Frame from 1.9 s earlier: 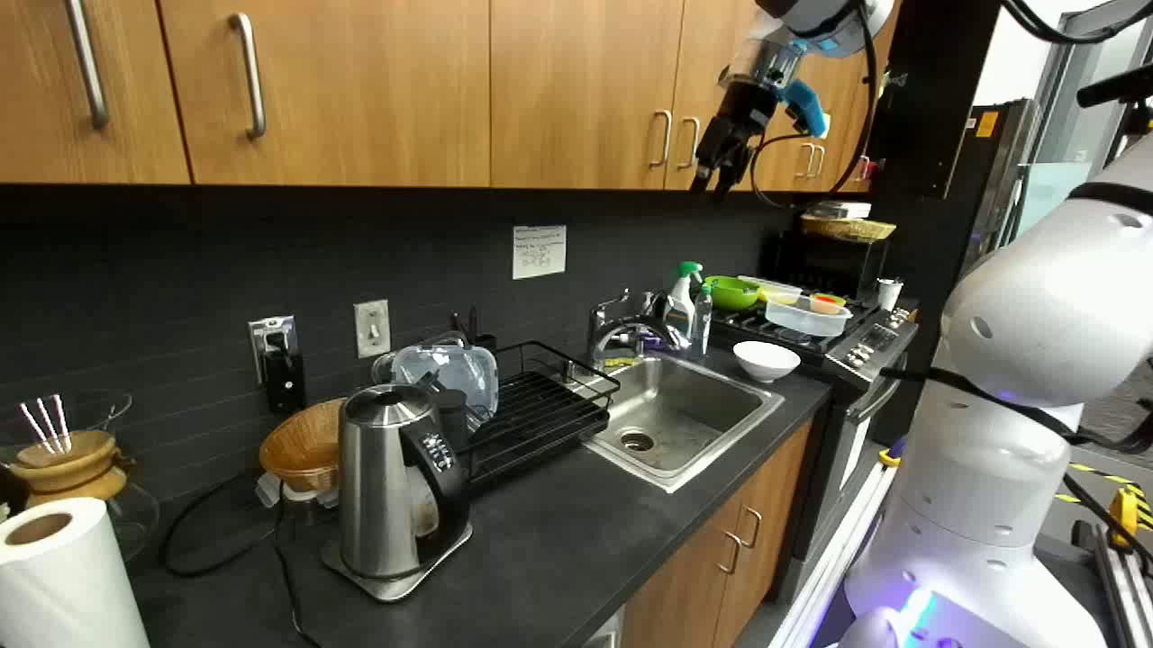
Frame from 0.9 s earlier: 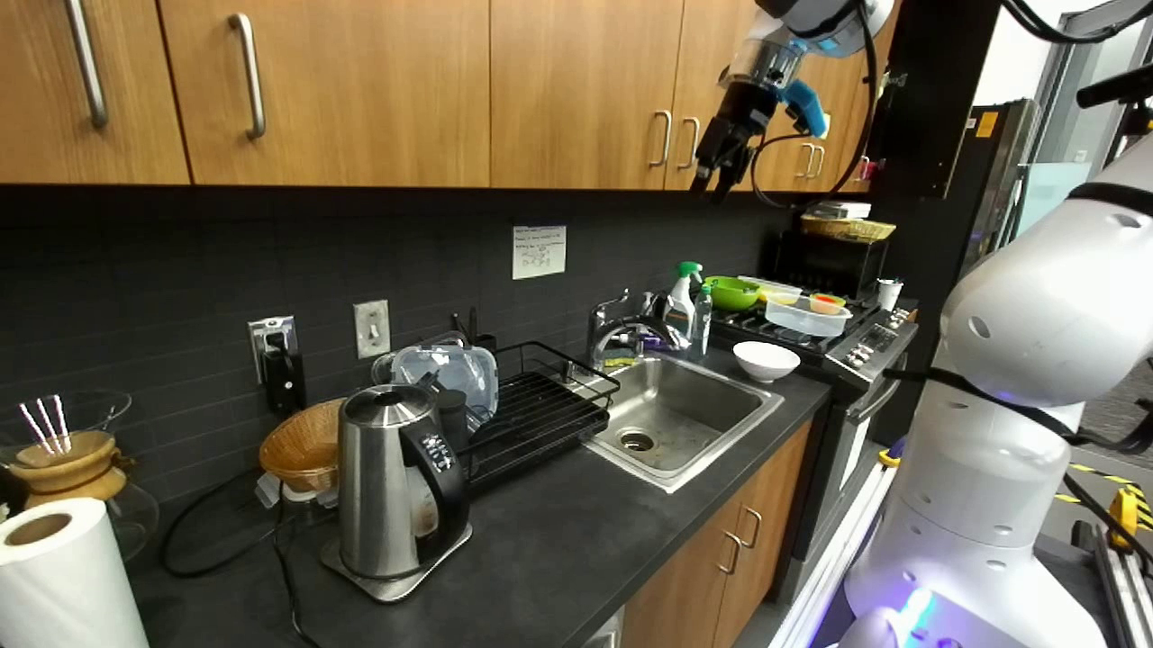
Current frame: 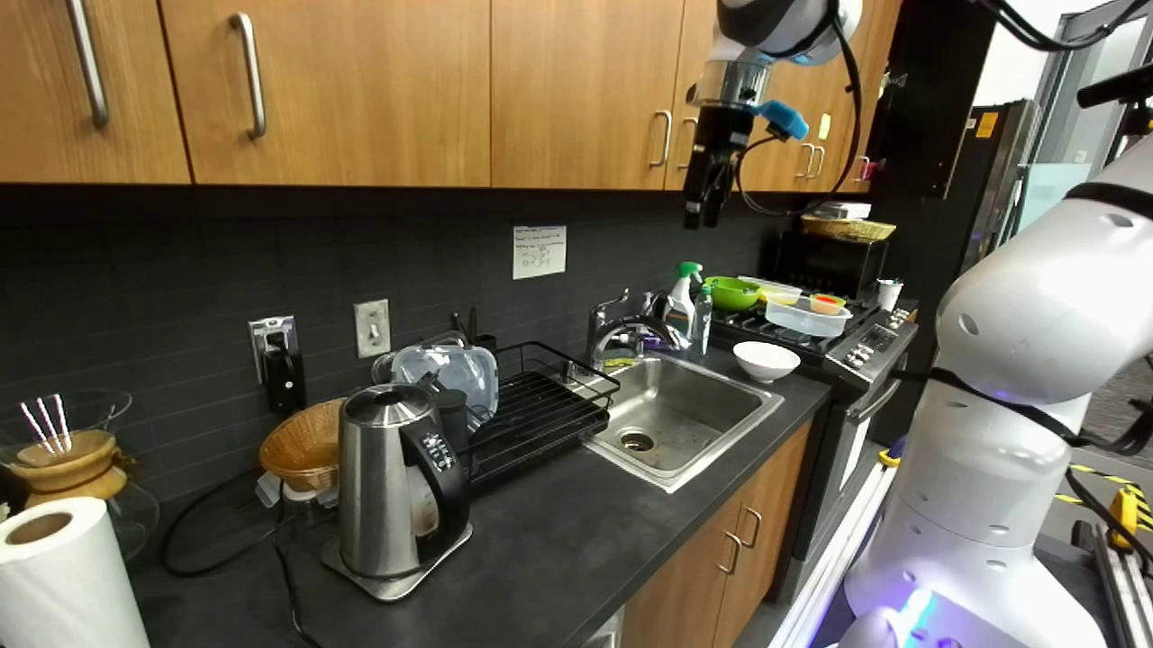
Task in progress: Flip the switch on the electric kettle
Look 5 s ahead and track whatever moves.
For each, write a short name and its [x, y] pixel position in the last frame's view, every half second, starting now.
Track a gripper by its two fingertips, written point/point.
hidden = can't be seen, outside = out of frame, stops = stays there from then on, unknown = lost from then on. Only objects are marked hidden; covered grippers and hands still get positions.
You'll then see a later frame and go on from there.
gripper: [708, 227]/[691, 230] [703, 234]/[690, 244] [683, 233]/[675, 254] [670, 255]/[668, 279] [663, 265]/[676, 289] [676, 283]/[703, 301] [679, 280]/[708, 300] [637, 296]/[673, 315] [582, 311]/[633, 328] [566, 346]/[630, 355] [554, 398]/[623, 397]

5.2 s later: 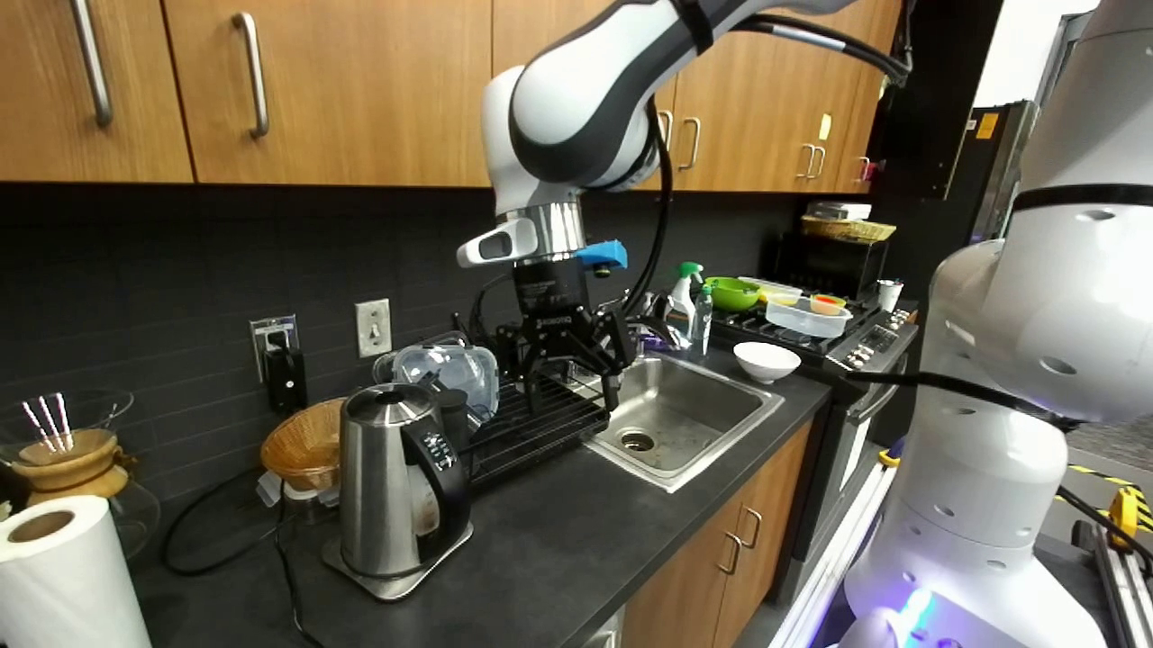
gripper: [538, 412]/[608, 408] [489, 423]/[560, 420] [460, 438]/[515, 440] [453, 434]/[464, 437] [478, 427]/[478, 427] [490, 426]/[490, 426] [501, 433]/[502, 433] [505, 446]/[506, 446] [499, 457]/[499, 457] [491, 466]/[491, 466] [485, 470]/[485, 470]

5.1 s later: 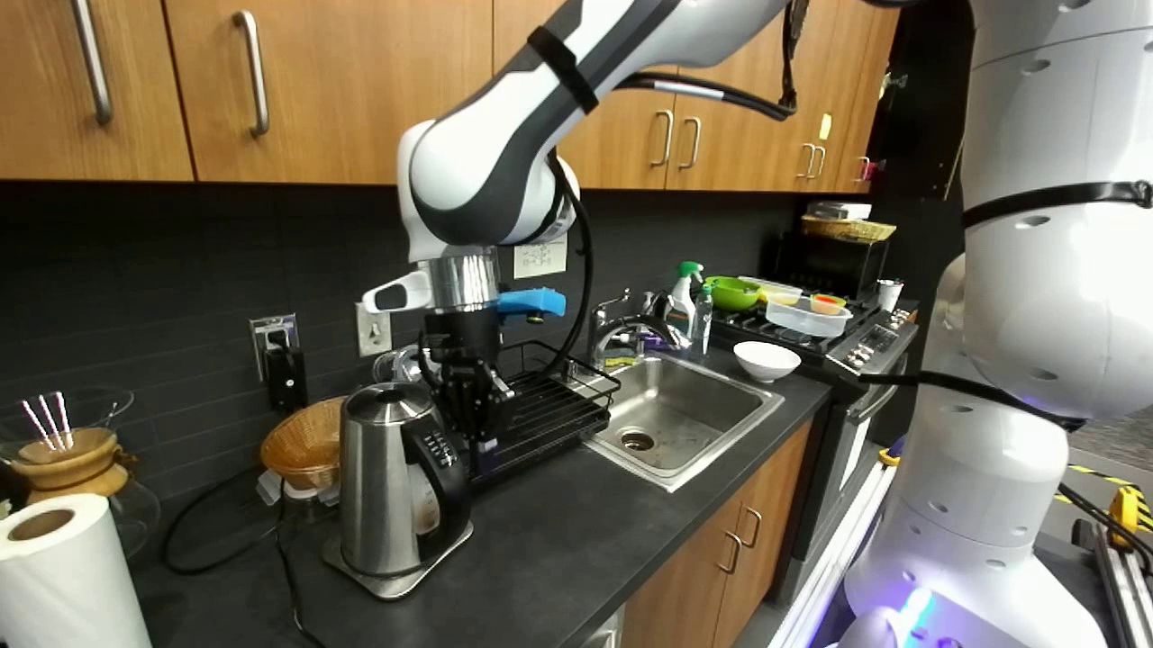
gripper: [485, 470]/[485, 470] [489, 465]/[489, 465] [494, 463]/[495, 463] [474, 463]/[474, 463] [460, 458]/[460, 458] [466, 473]/[467, 473] [463, 473]/[463, 473] [463, 465]/[463, 465] stops

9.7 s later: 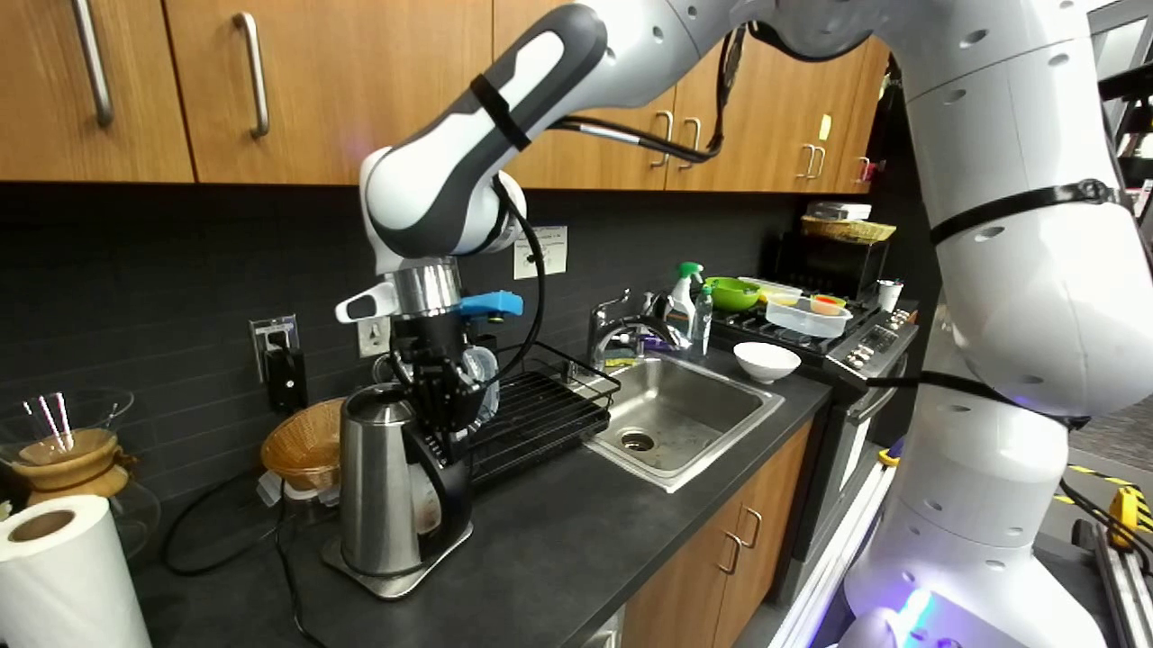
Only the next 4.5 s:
gripper: [458, 457]/[458, 457] [458, 458]/[458, 458] [457, 458]/[458, 458] [445, 458]/[446, 458] [443, 441]/[443, 441] [449, 425]/[449, 425] [434, 389]/[434, 390] [450, 352]/[450, 353] [474, 353]/[474, 354] [503, 364]/[503, 364]

